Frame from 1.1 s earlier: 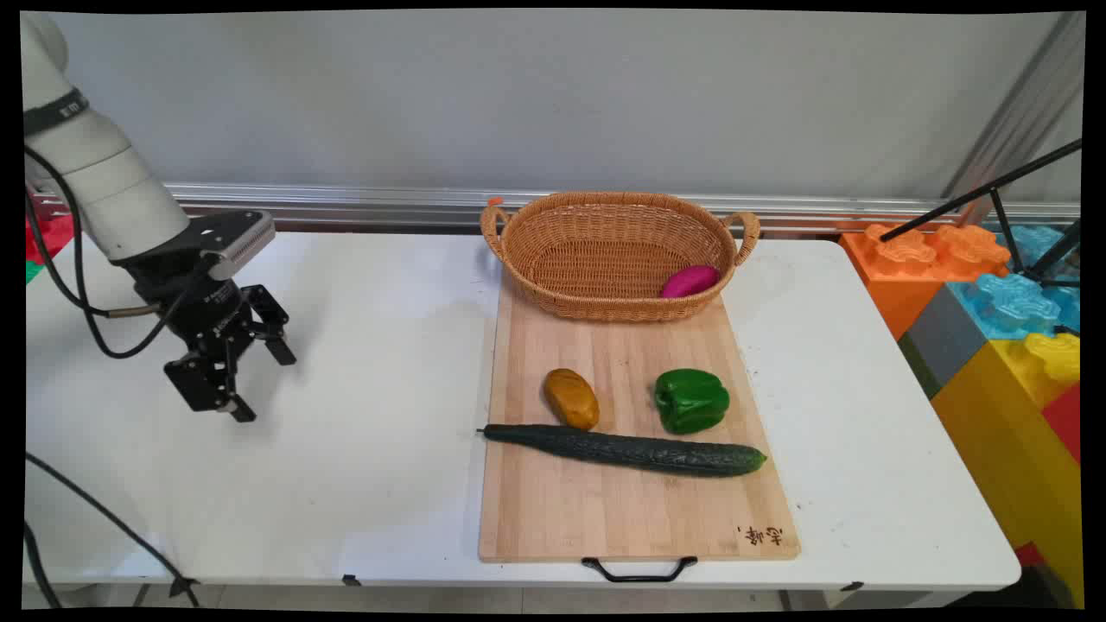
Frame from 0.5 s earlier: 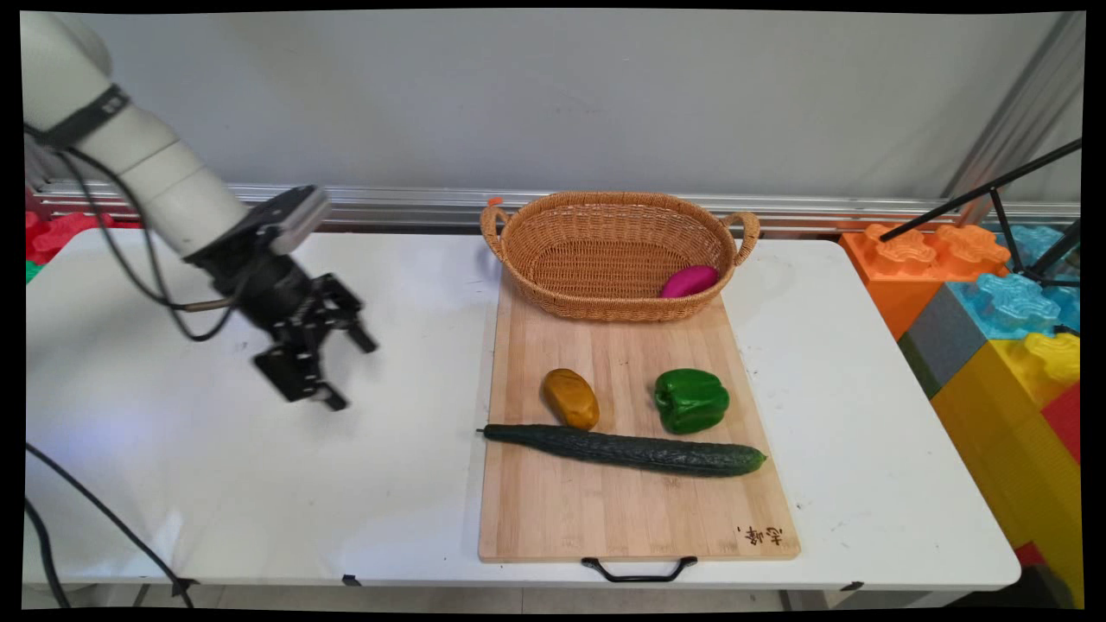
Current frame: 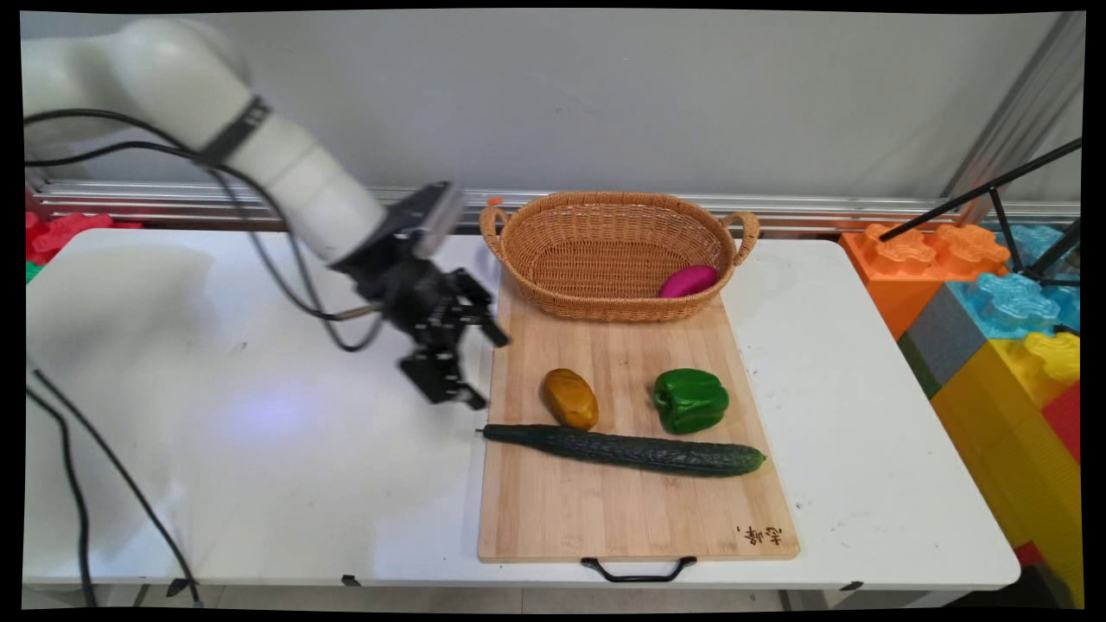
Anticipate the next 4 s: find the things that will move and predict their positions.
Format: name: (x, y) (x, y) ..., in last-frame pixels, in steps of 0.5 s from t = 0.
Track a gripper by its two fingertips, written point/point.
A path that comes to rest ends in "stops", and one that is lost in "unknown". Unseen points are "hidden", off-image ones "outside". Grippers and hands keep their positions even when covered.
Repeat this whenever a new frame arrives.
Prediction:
long green cucumber: (624, 451) (624, 451) (624, 451) (624, 452) (631, 428) (647, 366) (664, 305) (659, 245) (656, 221)
black robot gripper: (479, 404)/(503, 342) (563, 425)/(583, 360) (622, 454)/(639, 387) (630, 471)/(640, 419) (641, 447)/(644, 415) (661, 382)/(659, 353) (681, 316)/(673, 290) (677, 253)/(667, 230) (672, 227)/(661, 206)

